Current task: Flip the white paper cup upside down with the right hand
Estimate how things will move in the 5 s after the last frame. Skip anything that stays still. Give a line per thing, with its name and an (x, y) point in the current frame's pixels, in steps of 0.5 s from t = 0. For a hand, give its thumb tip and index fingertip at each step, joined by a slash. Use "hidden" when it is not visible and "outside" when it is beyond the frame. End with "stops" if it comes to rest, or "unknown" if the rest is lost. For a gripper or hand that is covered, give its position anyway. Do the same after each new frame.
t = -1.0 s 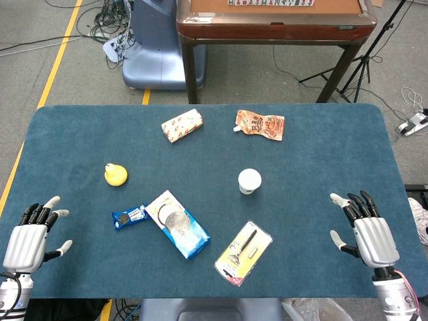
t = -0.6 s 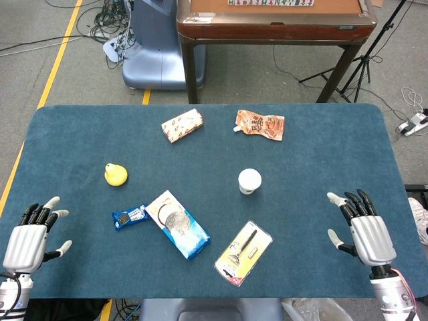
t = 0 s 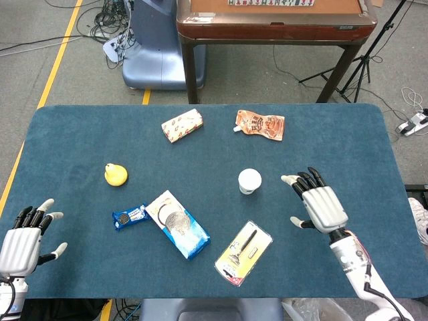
white paper cup: (249, 181) (249, 181) (249, 181) (249, 182) (252, 181) hidden (254, 183) (254, 183) (254, 183) (253, 183) (255, 175)
right robot hand: (292, 219)/(283, 179) (266, 201)/(256, 165) (256, 196)/(246, 162) (250, 192)/(241, 167) (257, 192)/(246, 169) (260, 191)/(251, 172) (260, 191)/(245, 159) (269, 191)/(255, 159) (269, 192)/(258, 167) (263, 189)/(254, 171) (263, 181)/(251, 164)

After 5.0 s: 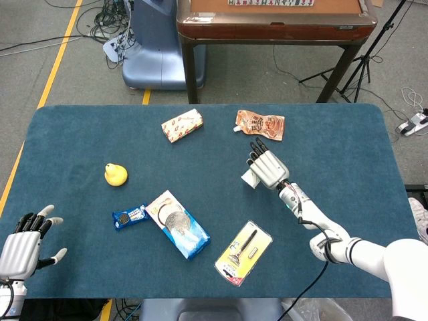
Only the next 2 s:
white paper cup: (255, 175) hidden (252, 187) stops
left robot hand: (66, 250)/(62, 221) (63, 251)/(60, 222) (63, 250)/(59, 222) (65, 245)/(62, 217) (66, 240)/(62, 212)
right robot hand: (263, 181)/(251, 164) (256, 183)/(245, 165) (256, 193)/(236, 165) (274, 190)/(260, 156) (300, 203)/(294, 167)

